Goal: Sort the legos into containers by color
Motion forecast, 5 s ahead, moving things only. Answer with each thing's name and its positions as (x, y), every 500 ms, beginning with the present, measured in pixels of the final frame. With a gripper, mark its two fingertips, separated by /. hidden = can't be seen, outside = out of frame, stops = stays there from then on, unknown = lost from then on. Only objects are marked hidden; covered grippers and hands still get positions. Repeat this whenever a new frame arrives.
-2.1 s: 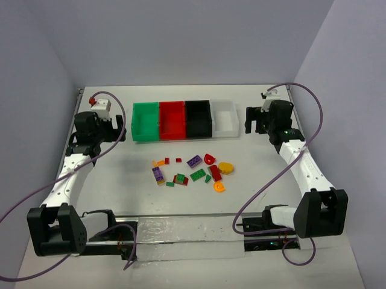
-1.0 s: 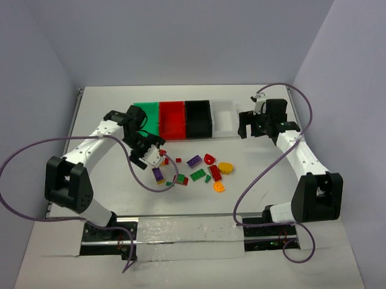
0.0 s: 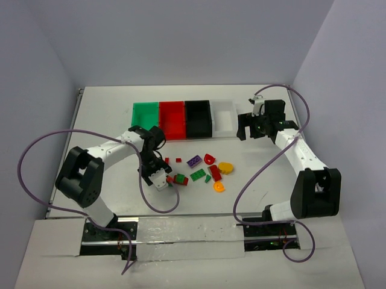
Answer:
purple rounded brick: hidden hidden (170, 141) (173, 137) (177, 136) (181, 139) (182, 140) (168, 122) (186, 103) hidden hidden
yellow rectangular plate: hidden hidden (174, 143) (179, 139) (183, 138) (187, 141) (188, 142) (205, 138) (225, 117) (226, 112) (225, 118)
robot's left gripper: (162, 174)/(151, 181) (160, 175)/(156, 178) (172, 153)/(169, 160) (177, 134)/(178, 138) (180, 134)/(181, 137) (184, 136)/(185, 140) (186, 138)/(186, 141) (173, 124)/(174, 127) (185, 98)/(189, 101) (197, 103)/(201, 105) (196, 107)/(201, 109)
robot's right gripper: (237, 135)/(255, 131) (237, 135)/(255, 131) (230, 130)/(245, 124) (204, 134)/(211, 125) (189, 143)/(191, 135) (187, 144)/(188, 137) (188, 143)/(188, 140) (200, 142)/(201, 138) (225, 117)/(231, 114) (223, 111)/(230, 108) (220, 112)/(230, 109)

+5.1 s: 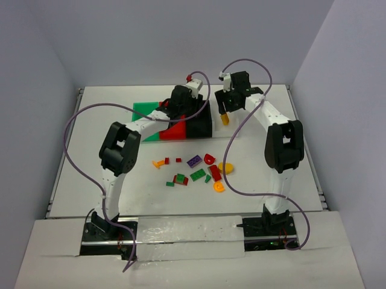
purple rectangular brick: (194, 161) (194, 161) (194, 161) (194, 161) hidden hidden (198, 126) (199, 127) stops
yellow oval brick: (226, 168) (226, 168) (226, 168) (226, 168) (226, 168) (226, 168) (226, 168) (226, 168) (226, 168) (226, 154) (225, 125)
robot's left gripper: (195, 106)/(202, 109) (188, 104)/(198, 110) (191, 144)/(200, 154) (190, 157)/(196, 165) (191, 156)/(195, 160) (197, 109)/(201, 112) (192, 104)/(206, 114) (164, 78)/(181, 89) (147, 116)/(163, 123) (146, 119)/(161, 125) (141, 124)/(157, 130)
robot's right gripper: (219, 112)/(230, 108) (220, 102)/(238, 96) (234, 114)/(252, 111) (235, 115)/(253, 112) (234, 120)/(252, 116) (234, 132)/(250, 127) (231, 155)/(245, 145) (226, 170)/(235, 155) (224, 175)/(231, 161) (225, 171)/(228, 162) (221, 111)/(228, 104)

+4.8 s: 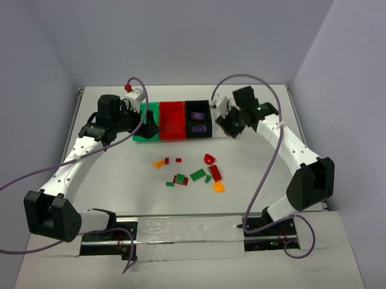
yellow oval brick: (227, 130) (222, 116) (222, 119) (220, 126) stops
orange round piece: (219, 187) (219, 187) (219, 187) (219, 187) (219, 187) (219, 187) (219, 187) (219, 187) (216, 179) hidden (217, 115)
robot's left gripper: (144, 123)/(160, 129) (140, 134)/(153, 141) (145, 151)/(153, 162) (153, 153)/(156, 167) (152, 149)/(158, 163) (144, 139)/(155, 151) (143, 136)/(154, 149) (143, 136)/(154, 149) (143, 136)/(155, 149) (146, 130)/(159, 142) (163, 138)/(172, 154)
robot's right gripper: (226, 134)/(232, 126) (216, 115)/(223, 110) (214, 116)/(227, 109) (211, 115)/(225, 109) (217, 158)/(228, 148) (215, 189)/(223, 180) (214, 191)/(222, 184) (214, 191)/(222, 184) (213, 188)/(219, 182) (209, 121)/(217, 117) (214, 116)/(222, 113)

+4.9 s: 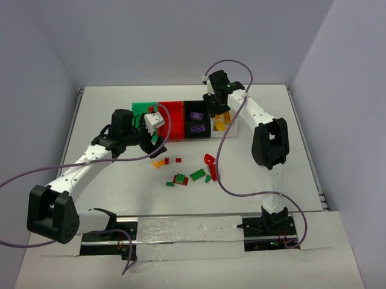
green rectangular brick: (198, 175) (198, 175) (198, 175) hidden hidden hidden hidden hidden hidden (150, 126) (150, 126)
robot's left gripper: (157, 134)/(167, 149) (183, 149)/(188, 167) (192, 158)/(197, 174) (195, 165)/(200, 181) (197, 170)/(199, 176) (179, 137)/(183, 142) (141, 117)/(147, 119) (141, 114)/(149, 116) (149, 113)/(160, 123) (172, 159)/(185, 172) (168, 166)/(184, 176)
robot's right gripper: (212, 117)/(220, 113) (214, 117)/(227, 111) (212, 111)/(230, 106) (227, 94)/(246, 92) (226, 99)/(245, 98) (222, 105)/(241, 103) (212, 111)/(229, 107) (211, 115)/(228, 111) (213, 124)/(231, 119) (217, 128)/(234, 123) (217, 128)/(235, 123)

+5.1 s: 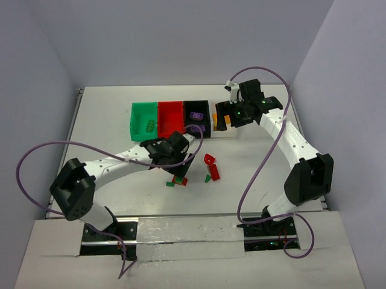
green square brick: (179, 178) (179, 178) (178, 177) hidden (167, 133) (166, 133) (166, 135) (156, 129) (125, 108) hidden hidden
red flat plate: (180, 180) (180, 180) (179, 179) (182, 162) (174, 140) (172, 135) (172, 136) (174, 139) (177, 143) hidden hidden
robot's left gripper: (169, 167)/(184, 175) (174, 175)/(184, 180) (176, 176)/(181, 179) (170, 136)/(175, 139) (169, 136)/(170, 133) (168, 135)/(167, 132) (169, 137)/(168, 133) (166, 136)/(165, 132) (126, 105)/(128, 102) (133, 114)/(139, 114) (136, 115)/(142, 115)
robot's right gripper: (217, 128)/(235, 123) (218, 130)/(236, 124) (218, 130)/(236, 124) (209, 131)/(223, 124) (185, 137)/(193, 119) (174, 143)/(180, 123) (170, 143)/(173, 129) (170, 140)/(172, 132) (177, 142)/(179, 134) (157, 109)/(162, 103) (161, 111)/(167, 106)

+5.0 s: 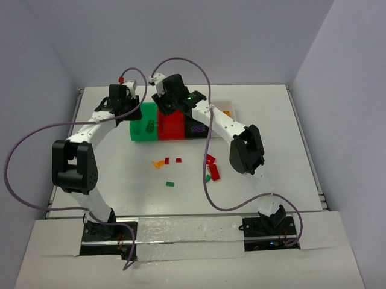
small orange piece: (156, 164) (156, 164) (156, 164) (156, 164) (156, 164) (156, 166) (157, 166) (155, 162) (141, 145) (132, 132) (132, 129)
robot's left gripper: (135, 116)/(141, 116) (134, 113)/(147, 113) (139, 118)/(152, 128) (154, 152)/(159, 164) (157, 159)/(158, 169) (153, 166)/(153, 171) (154, 163)/(154, 170) (156, 167)/(156, 167) (138, 143)/(138, 143) (129, 132)/(129, 132) (130, 130)/(130, 130)
robot's right gripper: (161, 111)/(166, 106) (160, 114)/(171, 105) (175, 110)/(191, 99) (205, 112)/(221, 104) (204, 116)/(220, 107) (196, 131)/(208, 120) (195, 133)/(208, 121) (197, 136)/(209, 125) (184, 148)/(190, 136) (155, 164)/(157, 154) (159, 172)/(160, 161)

